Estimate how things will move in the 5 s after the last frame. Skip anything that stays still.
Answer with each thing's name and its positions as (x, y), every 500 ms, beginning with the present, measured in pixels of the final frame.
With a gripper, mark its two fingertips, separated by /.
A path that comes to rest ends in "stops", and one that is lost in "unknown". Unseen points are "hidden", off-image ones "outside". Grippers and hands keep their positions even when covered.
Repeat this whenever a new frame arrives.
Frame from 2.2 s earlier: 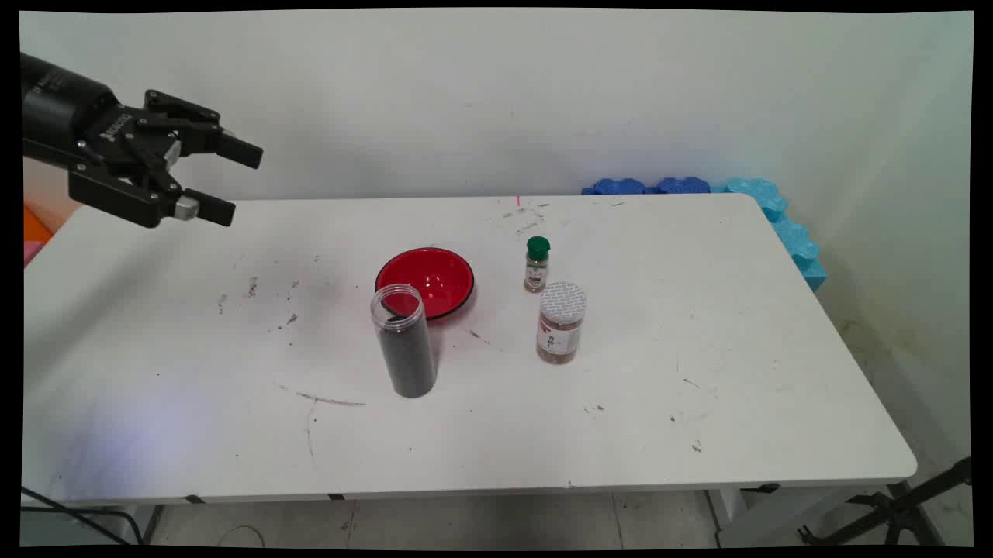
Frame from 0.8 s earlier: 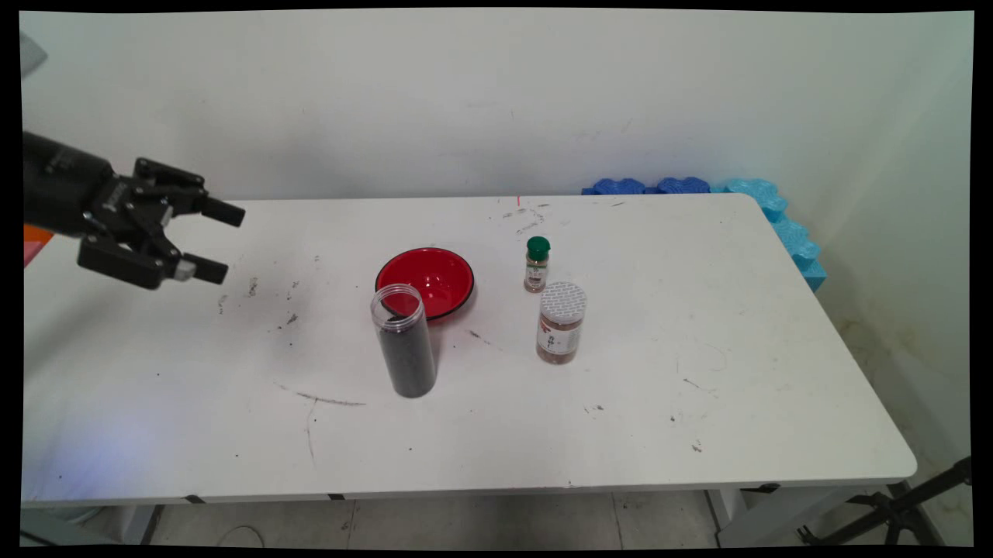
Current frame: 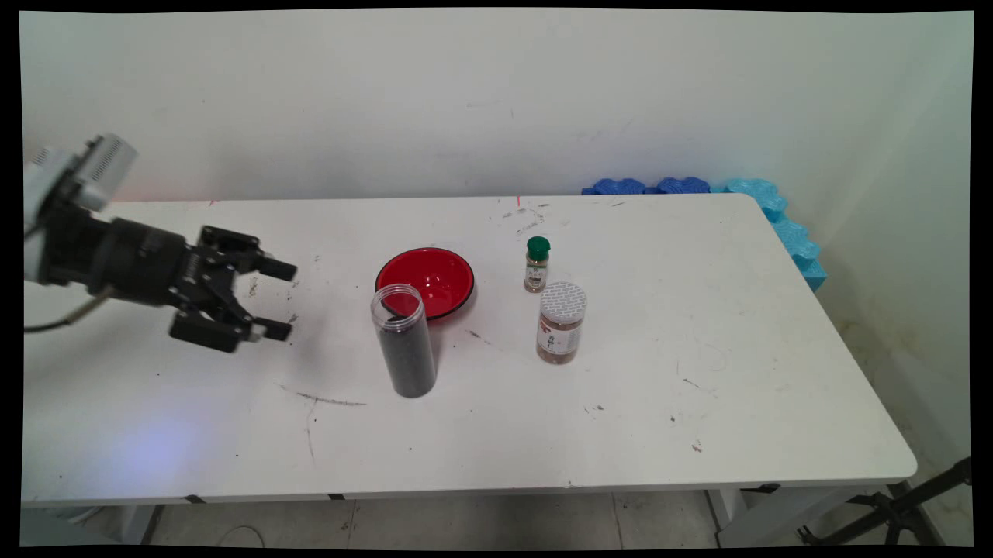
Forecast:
clear bottle of black grains: (405, 341) (405, 341) (405, 341) (405, 341) (405, 340) (403, 341) (397, 344) (383, 324) (375, 296) (372, 273) (375, 261)
robot gripper: (289, 332)/(295, 273) (326, 340)/(329, 282) (363, 348)/(362, 291) (394, 353)/(391, 298) (410, 351)/(407, 301) (417, 350)/(414, 307) (410, 352)/(407, 313) (391, 337)/(396, 294) (383, 306)/(390, 264) (380, 277)/(386, 240) (383, 256)/(384, 229)

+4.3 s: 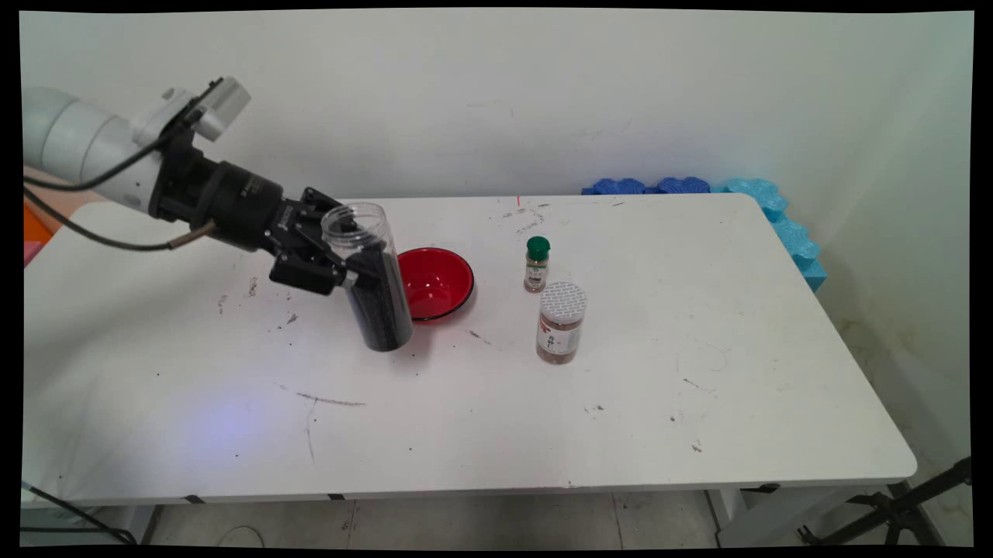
clear bottle of black grains: (371, 277) (374, 265) (377, 253) (379, 259) (386, 263) (395, 269) (410, 262) (418, 260) (428, 264) (437, 269) (444, 270)
robot gripper: (379, 284)/(386, 243) (382, 263)/(385, 232) (385, 242)/(383, 222) (388, 240)/(383, 236) (395, 235)/(385, 247) (404, 233)/(385, 254) (416, 214)/(393, 253) (423, 212)/(398, 255) (432, 217)/(407, 262) (440, 225)/(416, 270) (447, 229)/(424, 274)

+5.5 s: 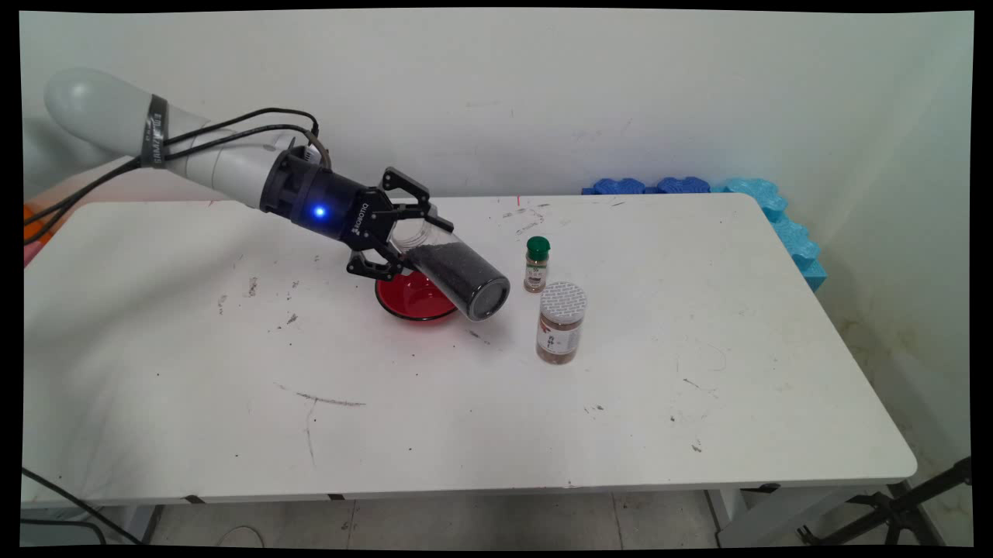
clear bottle of black grains: (450, 267) (454, 261) (458, 255) (460, 250) (461, 244) (461, 239) (463, 233) (466, 230) (466, 230) (462, 240) (458, 248)
robot gripper: (453, 228)/(428, 273) (456, 225)/(431, 271) (457, 221)/(435, 269) (458, 218)/(437, 267) (458, 212)/(438, 264) (458, 208)/(439, 259) (458, 204)/(441, 255) (460, 201)/(445, 252) (460, 200)/(445, 251) (458, 207)/(440, 257) (456, 212)/(436, 260)

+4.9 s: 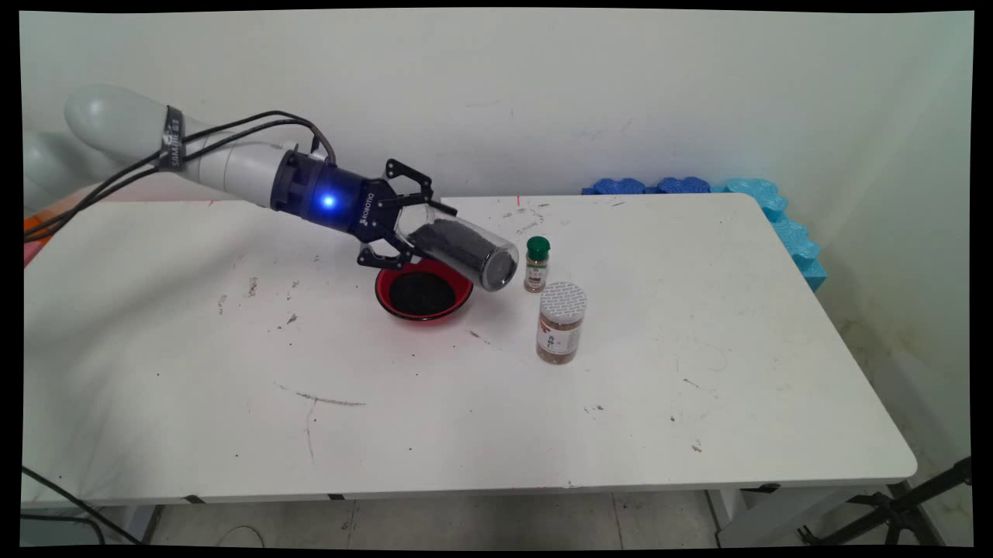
clear bottle of black grains: (459, 246) (454, 250) (449, 252) (443, 248) (436, 246) (430, 238) (422, 246) (416, 267) (413, 300) (413, 322) (415, 336)
robot gripper: (456, 212)/(436, 262) (455, 211)/(434, 255) (453, 210)/(432, 246) (450, 214)/(433, 234) (445, 224)/(434, 225) (438, 231)/(437, 208) (429, 246)/(433, 213) (422, 273)/(428, 233) (420, 312)/(425, 268) (420, 335)/(425, 292) (424, 347)/(426, 307)

